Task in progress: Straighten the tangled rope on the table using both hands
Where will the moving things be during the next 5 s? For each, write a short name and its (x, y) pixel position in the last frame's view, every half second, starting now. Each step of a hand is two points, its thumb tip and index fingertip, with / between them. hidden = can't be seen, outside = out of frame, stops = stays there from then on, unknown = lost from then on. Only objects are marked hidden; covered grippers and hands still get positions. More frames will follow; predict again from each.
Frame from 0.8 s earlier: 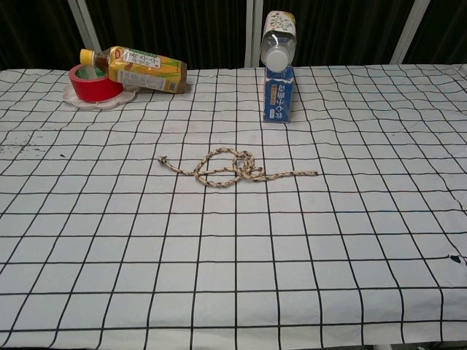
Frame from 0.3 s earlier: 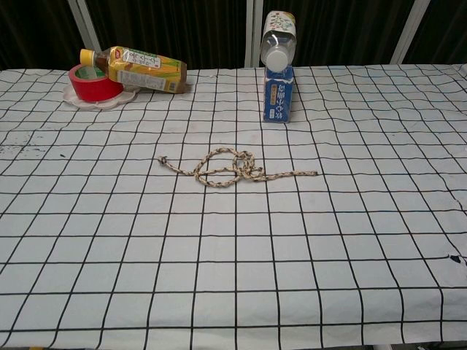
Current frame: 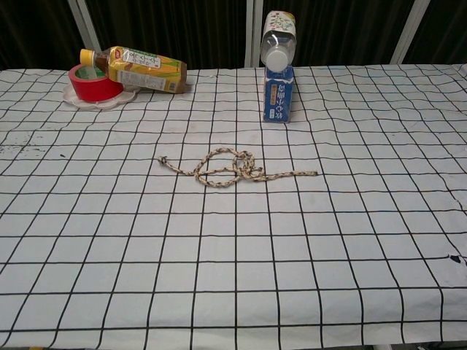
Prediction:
beige braided rope: (235, 169) (235, 169) (235, 169) (235, 169) (235, 169) (234, 169) (237, 165) (239, 161) stops
left robot hand: outside outside outside outside outside outside outside (96, 138)/(117, 115) (153, 158)/(164, 140) (175, 171)/(180, 158) (178, 173)/(179, 165)
right robot hand: outside (352, 145)/(336, 129) (305, 168)/(296, 156) (291, 175)/(285, 167) (290, 176)/(285, 170) (290, 172)/(286, 169) (307, 153)/(302, 150) (315, 136)/(312, 133) (314, 136)/(311, 132) (314, 137)/(310, 133) (314, 138)/(309, 136)

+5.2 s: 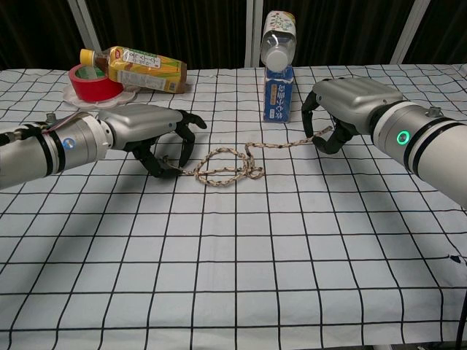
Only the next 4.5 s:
beige braided rope: (239, 160) (238, 160) (238, 160) (237, 159) (237, 159) (238, 161) (249, 175) (252, 169) (249, 175) (252, 179)
left robot hand: (180, 172)/(180, 166) (178, 173)/(179, 168) (177, 172)/(177, 167) (177, 171)/(176, 166) (157, 167)/(155, 162) (108, 160)/(107, 154) (60, 164)/(58, 158) (40, 167)/(38, 160) (39, 173)/(36, 167) (35, 174)/(50, 147)
right robot hand: (314, 139)/(309, 137) (313, 140)/(309, 137) (312, 141)/(308, 138) (314, 141)/(310, 138) (337, 135)/(333, 131) (392, 121)/(388, 117) (453, 134)/(448, 128) outside (463, 169)/(458, 163) (465, 169)/(453, 141)

